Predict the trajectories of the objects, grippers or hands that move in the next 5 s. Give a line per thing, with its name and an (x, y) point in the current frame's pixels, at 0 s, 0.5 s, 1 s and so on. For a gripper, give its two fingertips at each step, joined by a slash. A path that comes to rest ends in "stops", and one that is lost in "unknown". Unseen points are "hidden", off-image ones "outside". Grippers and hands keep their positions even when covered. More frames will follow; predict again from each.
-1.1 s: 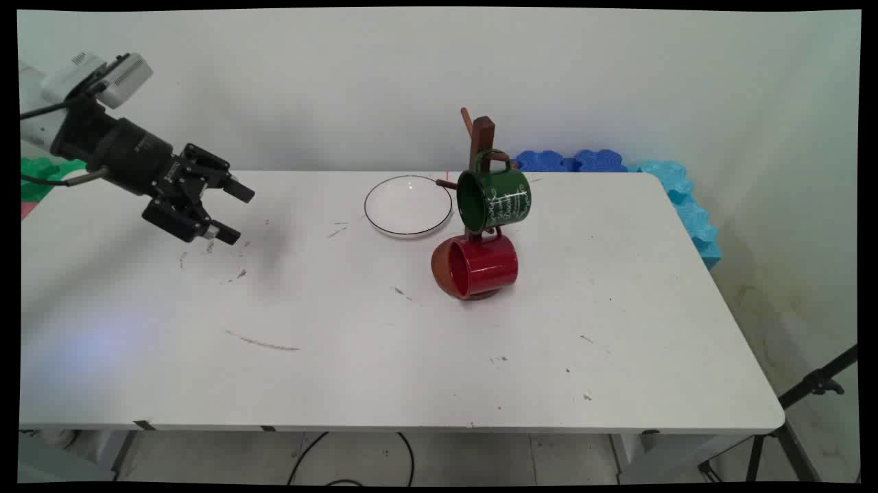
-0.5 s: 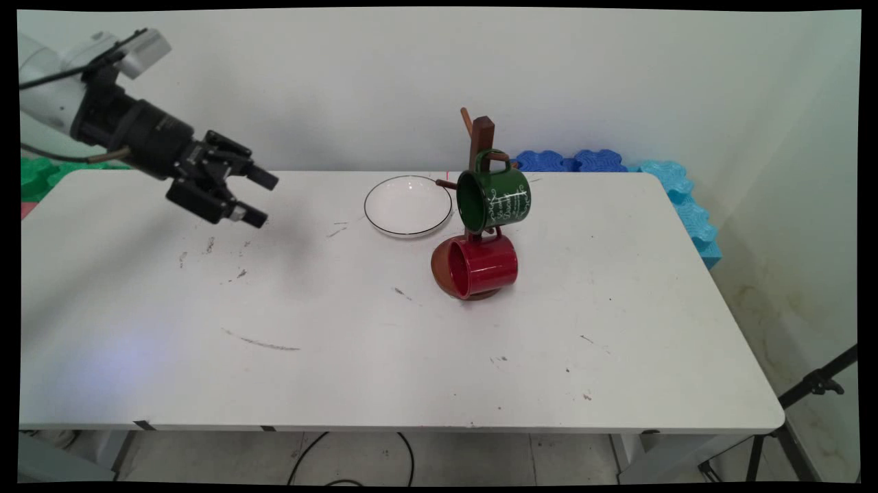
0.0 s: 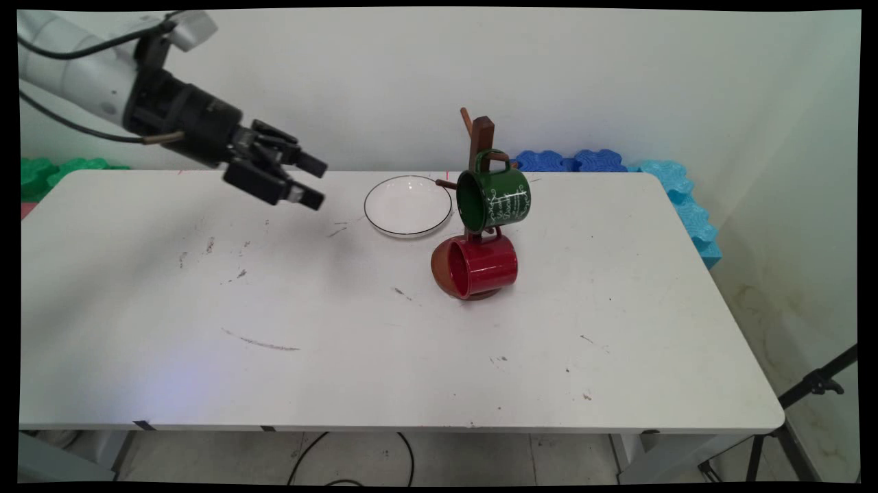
robot gripper: (321, 201)/(325, 170) (383, 203)/(374, 174) (437, 219)/(415, 192) (477, 232)/(447, 205) (506, 236)/(474, 209) (521, 233)/(490, 206) (521, 225)/(500, 206) (516, 214)/(510, 207) (518, 211)/(513, 206) (527, 213)/(520, 207) (523, 221)/(517, 213)

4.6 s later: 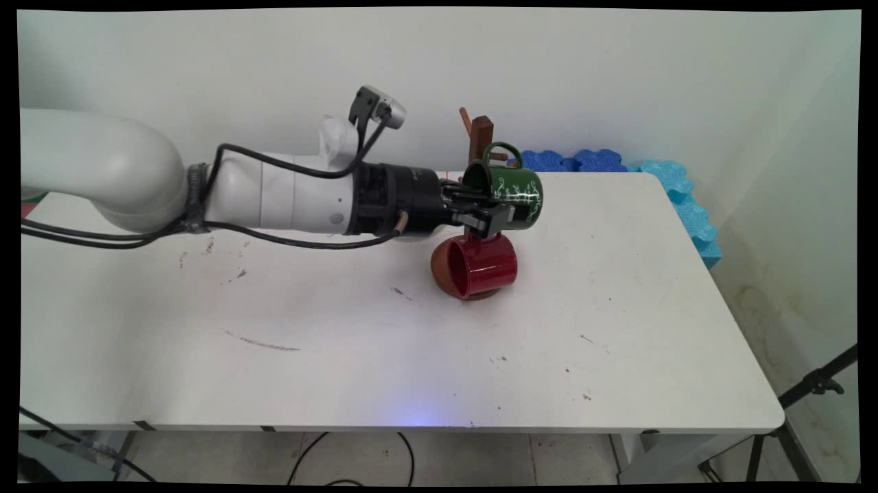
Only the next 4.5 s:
green mug: (502, 192) (499, 196) (485, 194) (454, 187) (396, 202) (352, 215) (337, 228) (351, 243) (363, 257) (367, 264)
robot gripper: (528, 214)/(521, 207) (521, 223)/(516, 214) (503, 224)/(501, 215) (466, 222)/(466, 213) (400, 234)/(401, 227) (351, 245)/(353, 238) (337, 256)/(340, 249) (350, 266)/(351, 260) (363, 278)/(363, 271) (369, 294)/(364, 273)

